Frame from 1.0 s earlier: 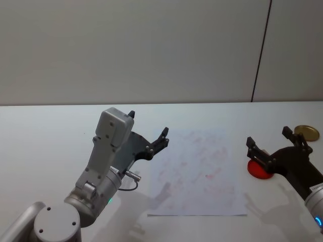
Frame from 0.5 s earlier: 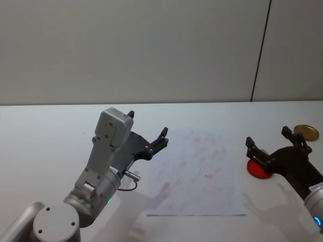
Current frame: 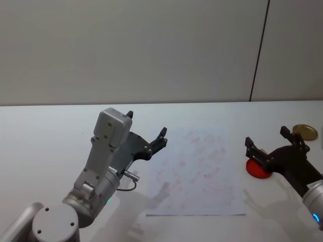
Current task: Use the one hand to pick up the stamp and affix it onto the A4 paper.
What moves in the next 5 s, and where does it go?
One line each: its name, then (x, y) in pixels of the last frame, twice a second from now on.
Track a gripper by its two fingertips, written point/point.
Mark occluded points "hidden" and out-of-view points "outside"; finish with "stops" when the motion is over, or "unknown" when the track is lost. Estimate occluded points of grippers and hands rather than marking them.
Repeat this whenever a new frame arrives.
wooden stamp: (265, 160) (265, 160) (265, 160) (265, 160) (265, 160) (265, 160) (259, 149) (248, 142) (219, 146) (210, 162) (202, 177)
robot's right gripper: (248, 142)/(281, 131) (250, 143)/(281, 134) (252, 149)/(282, 142) (252, 156)/(280, 150) (252, 159)/(276, 154) (256, 162)/(268, 160) (258, 158)/(264, 157) (245, 143)/(251, 141) (216, 151)/(222, 148) (202, 170)/(207, 167) (197, 183)/(202, 179)

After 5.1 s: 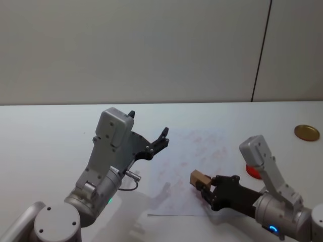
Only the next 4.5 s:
wooden stamp: (200, 180) (199, 187) (199, 189) (203, 178) (218, 155) (242, 142) (258, 143) (263, 150) (264, 156) (265, 161)
robot's right gripper: (197, 186)/(202, 181) (196, 195)/(200, 190) (195, 196)/(200, 191) (198, 186)/(203, 181) (212, 159)/(218, 155) (238, 145)/(244, 141) (257, 147)/(263, 144) (260, 156)/(266, 153) (260, 163)/(266, 160) (257, 165)/(265, 162)

